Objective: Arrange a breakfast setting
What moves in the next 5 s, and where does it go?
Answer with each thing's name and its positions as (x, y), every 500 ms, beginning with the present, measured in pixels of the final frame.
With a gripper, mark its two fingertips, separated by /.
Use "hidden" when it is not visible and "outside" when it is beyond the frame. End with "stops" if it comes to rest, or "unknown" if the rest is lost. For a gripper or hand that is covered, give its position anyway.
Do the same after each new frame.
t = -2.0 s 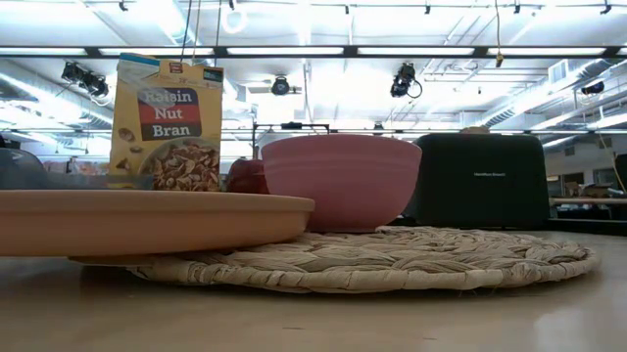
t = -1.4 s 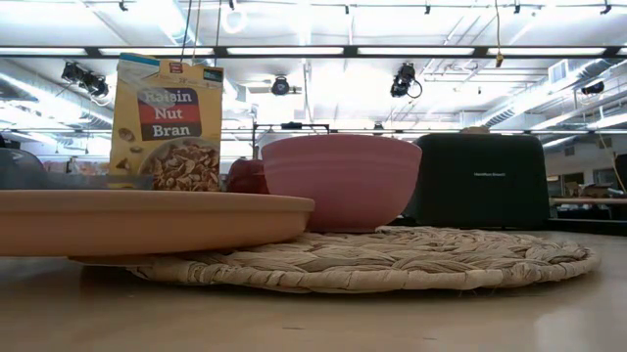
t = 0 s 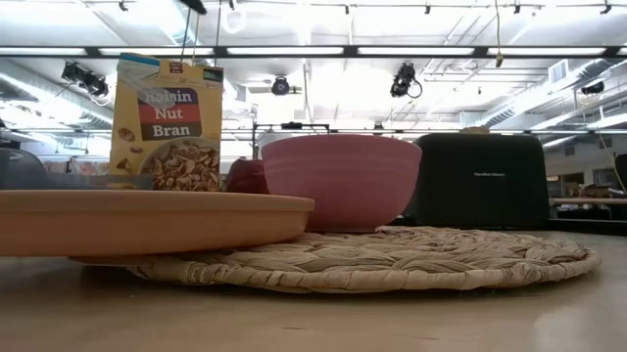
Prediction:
yellow Raisin Nut Bran cereal box: (167, 134) (167, 134) (167, 134) (167, 133) (186, 97) (209, 51) (225, 20) (235, 9) (254, 3) (263, 0) hidden
robot's left gripper: (206, 18)/(225, 3) (199, 72)/(213, 63) (177, 97)/(189, 90) (181, 98)/(182, 97) (188, 58)/(188, 58) outside outside outside outside outside outside
robot's right gripper: outside outside outside outside outside outside/(326, 20) outside/(295, 28) outside/(284, 47) (279, 6)/(280, 36) outside outside

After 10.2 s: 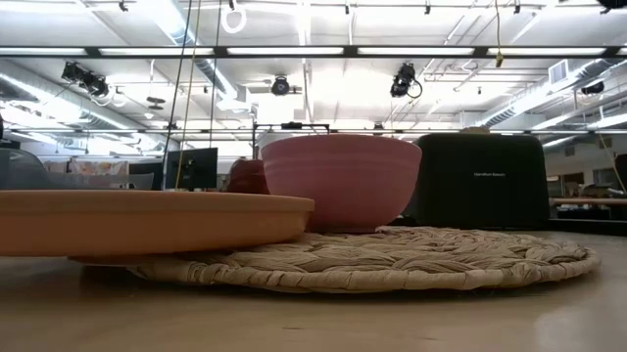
yellow Raisin Nut Bran cereal box: hidden (551, 2) (558, 5) (500, 17) (473, 30) (472, 39) (478, 42) (470, 49) (456, 48) (445, 49) (441, 49)
robot's right gripper: outside outside outside outside/(518, 13) (533, 4)/(508, 33) (529, 17)/(509, 47) (547, 6)/(524, 38) (530, 11)/(509, 43) outside/(497, 26) outside/(486, 14) outside/(484, 12)

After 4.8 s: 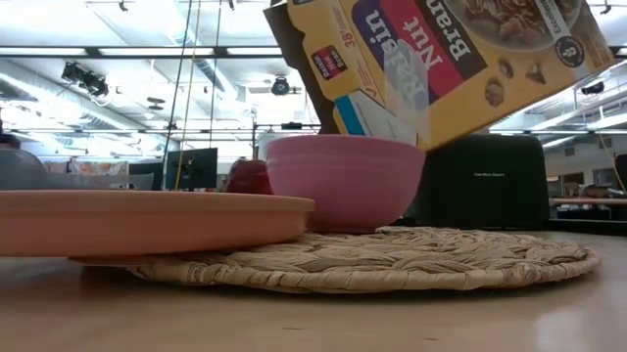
yellow Raisin Nut Bran cereal box: (442, 50) (439, 49) (433, 23) (434, 31) (449, 41) (450, 48) (450, 48) (442, 40) (433, 37) (436, 35) (444, 33)
robot's right gripper: outside/(485, 13) outside/(484, 12) outside outside outside/(489, 2) outside outside outside outside outside outside

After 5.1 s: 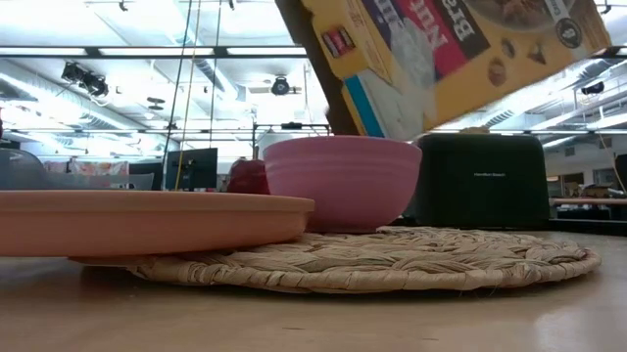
yellow Raisin Nut Bran cereal box: (443, 31) (426, 39) (424, 42) (427, 42) (422, 44) (416, 47) (435, 29) (452, 14) (460, 8) (467, 2) hidden
robot's right gripper: outside outside/(474, 2) outside/(474, 3) outside/(465, 4) outside outside/(462, 3) outside outside outside outside outside

